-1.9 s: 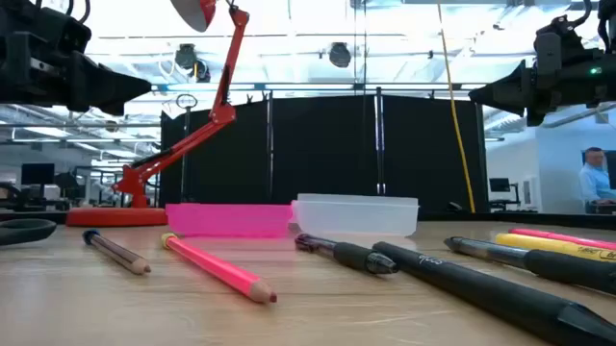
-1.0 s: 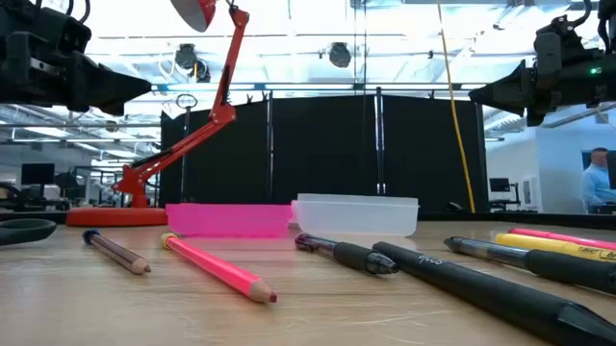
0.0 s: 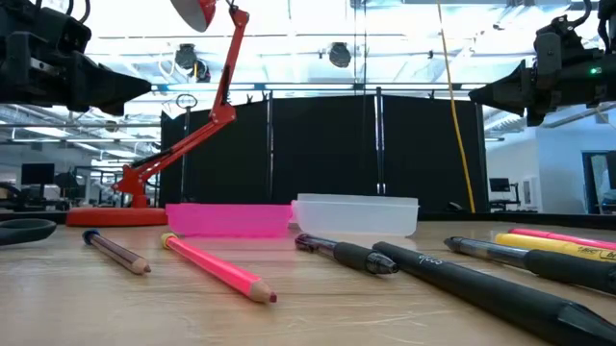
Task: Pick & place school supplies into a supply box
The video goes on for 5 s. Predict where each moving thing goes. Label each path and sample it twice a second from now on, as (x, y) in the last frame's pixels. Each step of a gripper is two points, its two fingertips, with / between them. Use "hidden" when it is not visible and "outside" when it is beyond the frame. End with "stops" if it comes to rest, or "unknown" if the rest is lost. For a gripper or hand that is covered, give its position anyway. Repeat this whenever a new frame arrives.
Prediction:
robot's left gripper: (148, 85)/(145, 83) (148, 85)/(145, 83) (148, 85)/(145, 83) (148, 85)/(145, 83) (148, 85)/(145, 83) (147, 75)/(143, 72) (154, 84)/(152, 80) (169, 81)/(170, 81) (85, 137)/(86, 137) (20, 180)/(22, 180) outside
robot's right gripper: (473, 106)/(473, 106) (473, 106)/(473, 106) (473, 106)/(473, 106) (473, 106)/(473, 106) (473, 106)/(473, 106) (472, 98)/(472, 98) (475, 78)/(475, 78) (474, 72)/(474, 72) (472, 86)/(472, 86) (475, 60)/(475, 60) (478, 47)/(478, 47)

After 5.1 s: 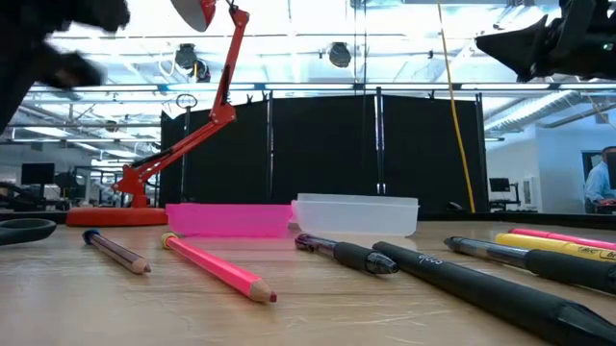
black-handled scissors: (13, 232) (13, 232) (13, 232) (13, 232) (13, 232) (13, 232) (13, 232) (10, 235) (8, 232) (13, 228) (68, 167)
robot's left gripper: outside (97, 130)/(68, 132) (61, 176)/outside (58, 190)/outside (45, 193)/outside (32, 222)/outside (31, 229)/outside (13, 267)/outside outside (24, 247)/(3, 250) (110, 166)/(101, 168)
robot's right gripper: (478, 48)/(478, 48) (477, 52)/(477, 52) (474, 60)/(474, 60) (469, 76)/(469, 76) stops

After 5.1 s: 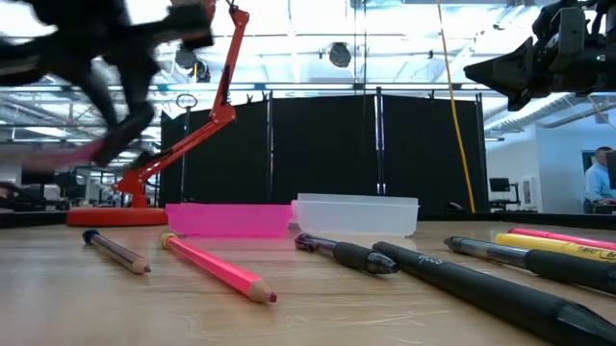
black-handled scissors: (82, 152) (259, 88) (302, 141) (346, 194) hidden hidden hidden hidden hidden hidden hidden
translucent supply box with pink lid: (293, 216) (293, 216) (293, 215) (294, 213) (290, 213) (285, 213) (280, 213) (274, 215) stops
robot's left gripper: (140, 144)/(132, 147) (283, 85)/(278, 88) (338, 135)/(334, 138) (348, 176)/(344, 178) (333, 183)/(329, 184) (327, 197)/(324, 198) (336, 205)/(321, 211) (317, 122)/(301, 130) (203, 13)/(202, 13) (159, 48)/(159, 48) (159, 70)/(159, 70)
robot's right gripper: (467, 79)/(467, 79) (467, 79)/(467, 79) (465, 72)/(465, 72) (465, 68)/(465, 68) (466, 60)/(466, 60) (467, 55)/(467, 55) (467, 55)/(467, 55) (467, 54)/(467, 54) (465, 63)/(465, 63) (464, 74)/(464, 74) (463, 88)/(463, 88)

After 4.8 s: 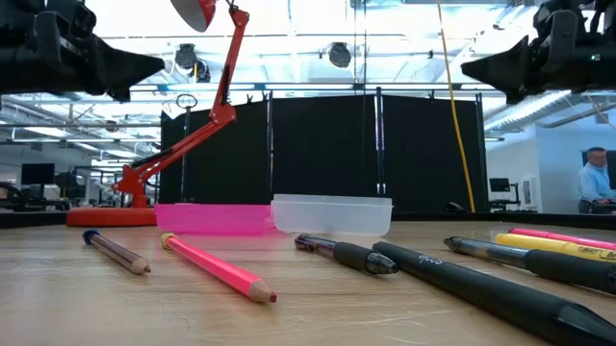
robot's left gripper: (162, 60)/(161, 60) (163, 85)/(163, 84) (162, 101)/(160, 101) (153, 87)/(152, 87) (156, 85)/(153, 84) (156, 85)/(153, 84) (162, 91)/(160, 90) (161, 91)/(159, 90) (159, 91)/(157, 89) (159, 91)/(157, 89) (153, 91)/(150, 89)
robot's right gripper: (463, 76)/(463, 76) (462, 93)/(462, 93) (462, 96)/(462, 96) (462, 97)/(462, 97) (462, 92)/(462, 92) (461, 77)/(461, 77) (430, 54)/(430, 54) outside (504, 61)/(504, 61) (498, 97)/(513, 101) (528, 214)/(565, 219)

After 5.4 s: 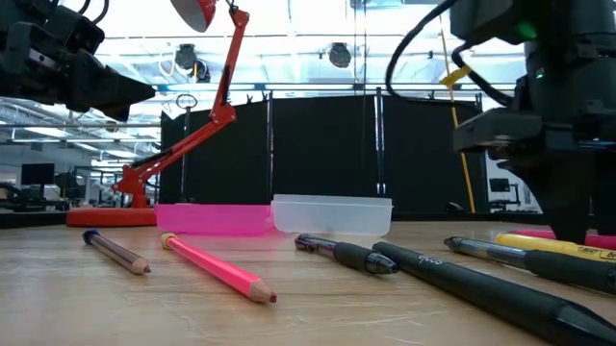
pink highlighter: (570, 239) (568, 239) (531, 219) (354, 122) (335, 190) hidden hidden hidden hidden hidden hidden
robot's left gripper: (153, 90)/(150, 88) (153, 93)/(150, 91) (152, 98)/(149, 96) (151, 103)/(148, 101) (150, 107)/(147, 105) (150, 106)/(147, 105) (150, 107)/(147, 105) (151, 105)/(147, 103) (153, 94)/(150, 92) stops
robot's right gripper: (570, 258)/(610, 260) outside (545, 224)/(548, 224) (344, 120)/(346, 123) (328, 188)/(330, 190) (330, 195)/(336, 199) (321, 145)/(326, 150) (388, 43)/(388, 43) outside (542, 127)/(547, 128) (553, 203)/(588, 199)

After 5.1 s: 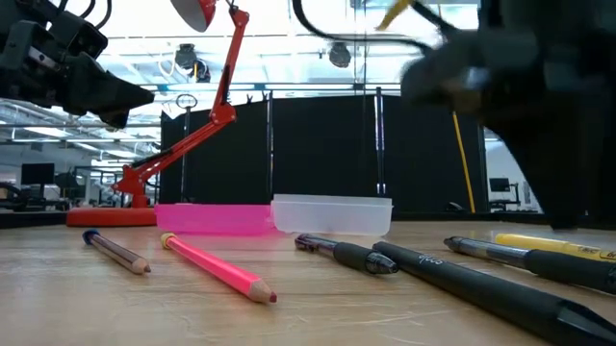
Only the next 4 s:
yellow highlighter: (568, 250) (565, 249) (526, 188) (453, 141) (365, 174) (312, 193) hidden hidden hidden
robot's right gripper: (556, 226)/(591, 221) outside outside (398, 100)/(402, 102) (307, 164)/(309, 165) (309, 196)/(311, 198) (298, 169)/(312, 178) (347, 10)/(347, 11) (428, 24)/(428, 24)

